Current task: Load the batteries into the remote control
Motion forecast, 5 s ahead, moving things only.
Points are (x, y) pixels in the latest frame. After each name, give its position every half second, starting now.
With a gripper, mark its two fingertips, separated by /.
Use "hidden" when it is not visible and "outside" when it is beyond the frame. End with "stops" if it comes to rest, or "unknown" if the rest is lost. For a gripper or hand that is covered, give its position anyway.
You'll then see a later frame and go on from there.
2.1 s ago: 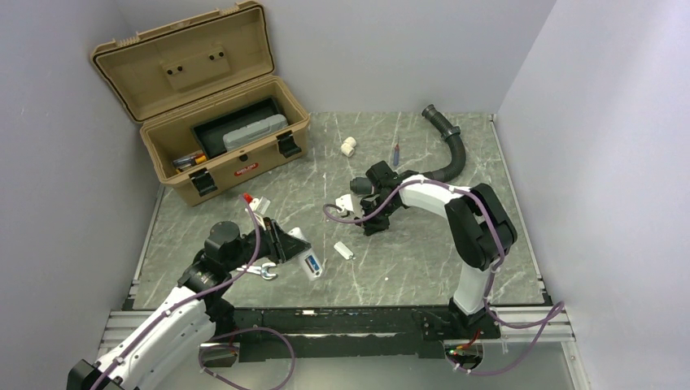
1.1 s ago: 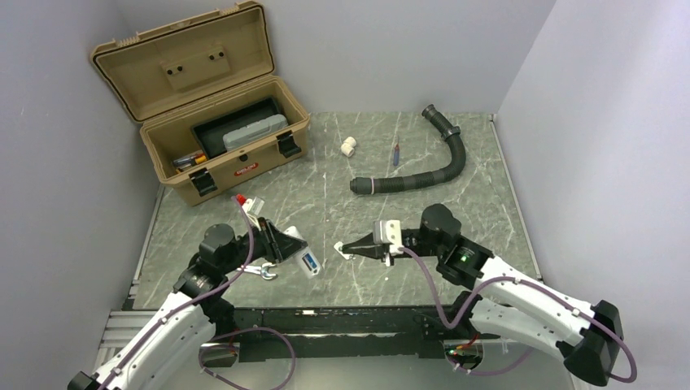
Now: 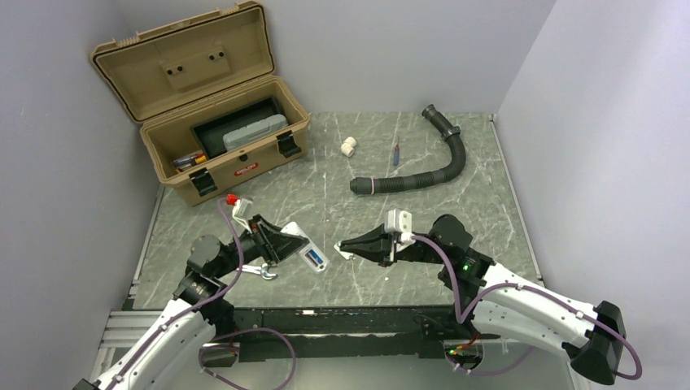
white remote control: (305, 247) (319, 265) (333, 285) (339, 293) (342, 297) (343, 299) (344, 300) (345, 298) (332, 290) (303, 259) (295, 260)
green battery: hidden hidden (339, 302) (340, 311) (340, 317) (339, 320) (339, 319) (341, 318) (349, 309) hidden hidden
robot's left gripper: (306, 235)/(307, 237) (318, 250)/(319, 251) (341, 272)/(342, 271) (351, 284)/(351, 284) (353, 288)/(353, 288) (355, 290)/(355, 291) (356, 290)/(356, 290) (357, 289)/(358, 289) (340, 279)/(342, 278) (303, 246)/(307, 246) (293, 248)/(296, 247)
robot's right gripper: (341, 246)/(341, 245) (343, 273)/(343, 273) (336, 308)/(336, 308) (337, 316)/(337, 316) (337, 317)/(336, 317) (339, 320)/(337, 318) (341, 317)/(334, 313) (341, 314)/(339, 312) (349, 305)/(347, 303) (350, 290)/(349, 288) (345, 272)/(343, 270)

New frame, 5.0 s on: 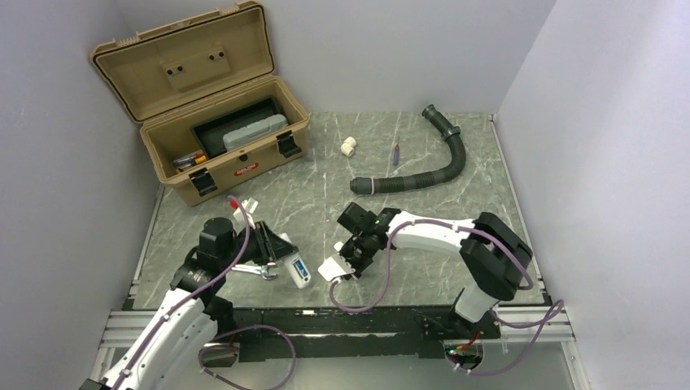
robot's right gripper: (346, 273)/(344, 271) (357, 282)/(343, 268) (343, 268)/(339, 233) (341, 221)/(365, 212) (347, 258)/(357, 262) (346, 268)/(356, 273) (346, 272)/(353, 275) (345, 274)/(347, 275) (351, 276)/(354, 276) stops

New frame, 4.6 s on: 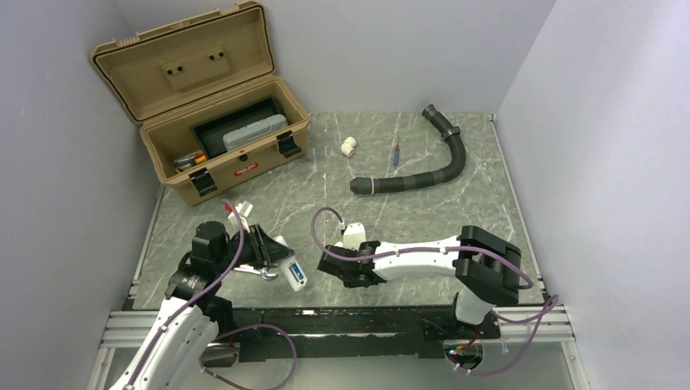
white remote control: (290, 263) (290, 263) (292, 261) (302, 259) (318, 264) (326, 264) stops
green battery: hidden hidden hidden (349, 255) (341, 262) (340, 265) (333, 267) stops
robot's left gripper: (288, 251)/(292, 251) (288, 251)/(292, 251) (288, 251)/(292, 250) (296, 249)/(298, 248) (317, 251)/(319, 250) (325, 250)/(327, 250) stops
robot's right gripper: (352, 278)/(358, 277) (352, 280)/(358, 278) (357, 280)/(358, 280) (358, 261)/(359, 260) (345, 268)/(345, 268) (342, 272)/(342, 272) (338, 277)/(338, 277) (336, 278)/(337, 277) stops

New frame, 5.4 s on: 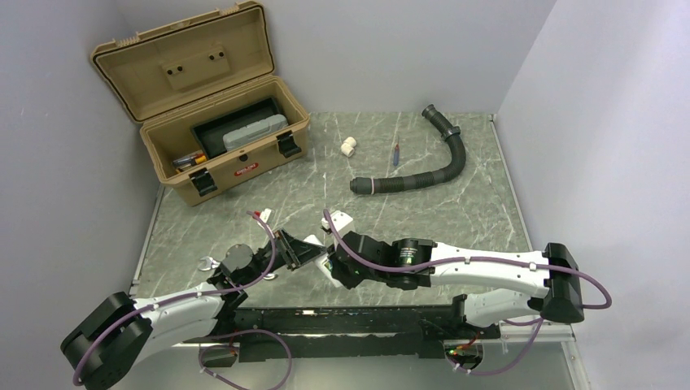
green battery: (331, 269) (331, 270) (331, 270) (333, 272) (335, 274) (337, 277) (337, 281) stops
robot's right gripper: (334, 273)/(335, 272) (335, 276)/(337, 275) (335, 278)/(337, 276) (331, 279)/(338, 273) (331, 275)/(340, 267) (340, 272)/(348, 259) (350, 293)/(349, 279) (345, 308)/(340, 296) (344, 299)/(339, 289) stops

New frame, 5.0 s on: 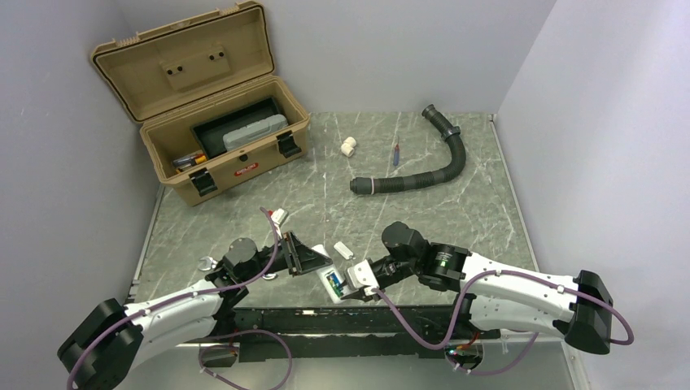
robot's right gripper: (341, 298)/(337, 289) (340, 297)/(337, 289) (341, 297)/(337, 289) (340, 298)/(336, 289) (339, 296)/(335, 288) (337, 294)/(333, 285) (335, 292)/(332, 286) (333, 292)/(331, 287) (329, 285)/(328, 280) stops

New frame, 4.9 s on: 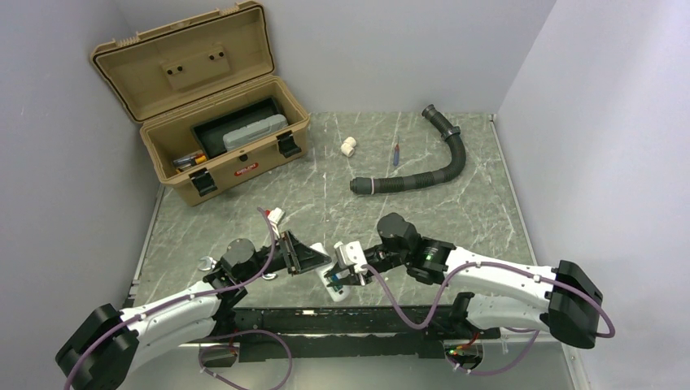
robot's right gripper: (327, 285)/(324, 278) (340, 288)/(336, 278) (341, 296)/(337, 287) (340, 295)/(335, 286) (338, 293)/(334, 284) (339, 295)/(334, 286) (338, 297)/(333, 288) (336, 297)/(331, 288) stops

